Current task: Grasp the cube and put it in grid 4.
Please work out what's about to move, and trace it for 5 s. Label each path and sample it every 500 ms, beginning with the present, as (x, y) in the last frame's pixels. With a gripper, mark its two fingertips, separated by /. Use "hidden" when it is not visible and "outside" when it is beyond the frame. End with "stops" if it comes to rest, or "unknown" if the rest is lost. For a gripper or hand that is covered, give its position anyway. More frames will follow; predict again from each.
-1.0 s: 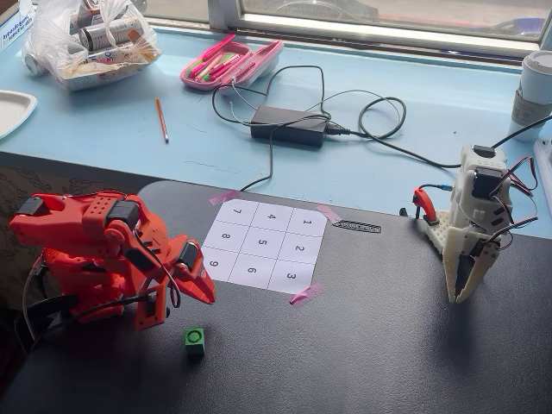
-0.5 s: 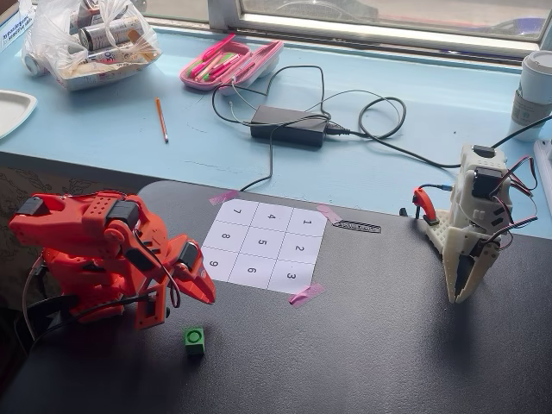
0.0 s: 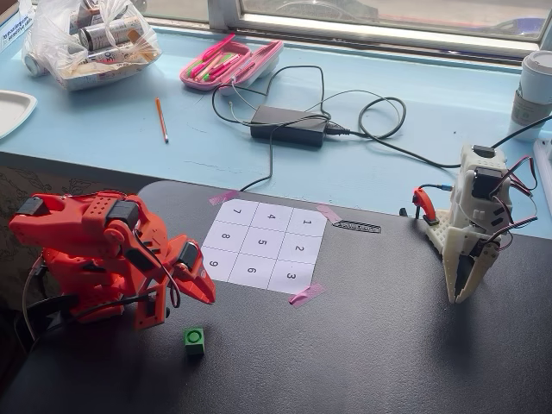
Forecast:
green cube: (195, 342) (195, 342) (195, 342) (195, 342) (195, 342) (195, 342) (195, 342) (195, 342) (203, 333) (212, 323) hidden
left gripper: (214, 301)/(210, 304) (214, 301)/(210, 304) (214, 301)/(210, 304) (220, 305)/(205, 307) (225, 302)/(206, 302) (213, 324)/(191, 313) (196, 340)/(181, 324) (193, 352)/(186, 336) (199, 346)/(195, 330) (205, 336)/(205, 321) (235, 273)/(232, 269)

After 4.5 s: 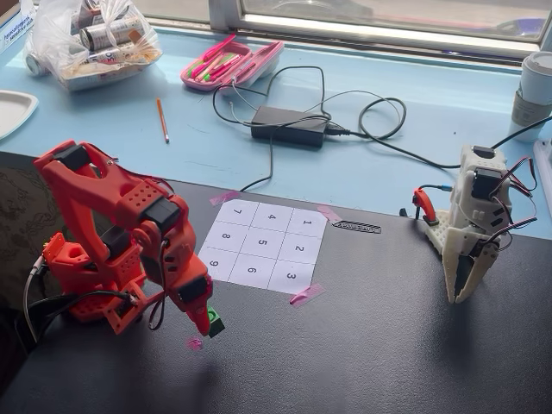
green cube: (212, 323) hidden hidden hidden (265, 209) (268, 214) stops
left gripper: (205, 336)/(205, 321) (235, 273)/(232, 269) (266, 210)/(259, 218) (273, 194)/(265, 206) (271, 203)/(260, 215) (276, 205)/(262, 219) (285, 182)/(272, 196) (288, 180)/(279, 193) (259, 233)/(254, 240) (220, 288)/(217, 291) (204, 309)/(200, 311)

